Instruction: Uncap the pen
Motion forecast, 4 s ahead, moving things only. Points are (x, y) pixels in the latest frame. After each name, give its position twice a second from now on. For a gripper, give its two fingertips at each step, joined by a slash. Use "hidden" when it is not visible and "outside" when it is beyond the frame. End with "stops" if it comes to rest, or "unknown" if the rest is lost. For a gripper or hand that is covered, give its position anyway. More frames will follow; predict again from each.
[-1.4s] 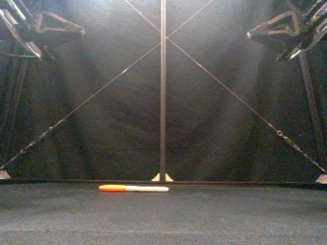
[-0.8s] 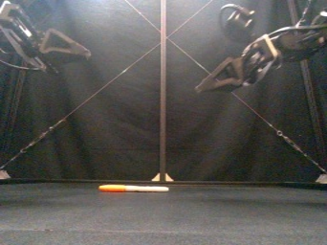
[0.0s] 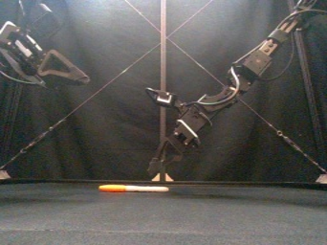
white pen with orange cap: (134, 189) (134, 189) (135, 180) (127, 150) (112, 109) (106, 98) (105, 95) (104, 91) (104, 91)
robot's left gripper: (77, 75)/(77, 75) (77, 76)/(77, 76) (81, 80)/(76, 74) (86, 85)/(77, 67) (87, 92)/(84, 75) (82, 99)/(81, 80) (81, 93)/(77, 70) (79, 93)/(75, 71) (77, 87)/(76, 77)
robot's right gripper: (147, 154)/(150, 153) (155, 176)/(157, 173) (157, 176)/(158, 175) (148, 128)/(149, 130) (139, 102)/(140, 105) (133, 91)/(134, 95) (132, 90)/(133, 93) (131, 85)/(131, 88) (134, 86)/(135, 89)

